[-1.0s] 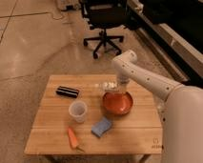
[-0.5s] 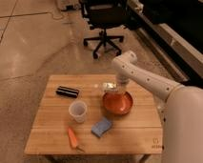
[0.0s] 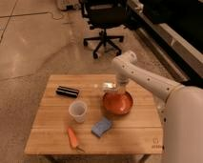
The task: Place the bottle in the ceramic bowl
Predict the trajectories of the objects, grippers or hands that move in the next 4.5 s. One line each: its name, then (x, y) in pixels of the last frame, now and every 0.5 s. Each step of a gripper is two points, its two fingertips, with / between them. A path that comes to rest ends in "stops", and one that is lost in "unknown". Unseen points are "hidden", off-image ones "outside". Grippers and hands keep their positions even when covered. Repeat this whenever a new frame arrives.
clear plastic bottle: (111, 87) (111, 88) (111, 88) (111, 89) (111, 90) (111, 90) (111, 91) stops
robot's right gripper: (120, 92)/(119, 89) (121, 92)/(121, 91) (122, 96)/(121, 93) (122, 98)/(120, 91) (121, 97)/(120, 90) (121, 98)/(119, 91) (121, 98)/(120, 91) (121, 98)/(119, 91) (121, 98)/(119, 91) (121, 100)/(118, 89)

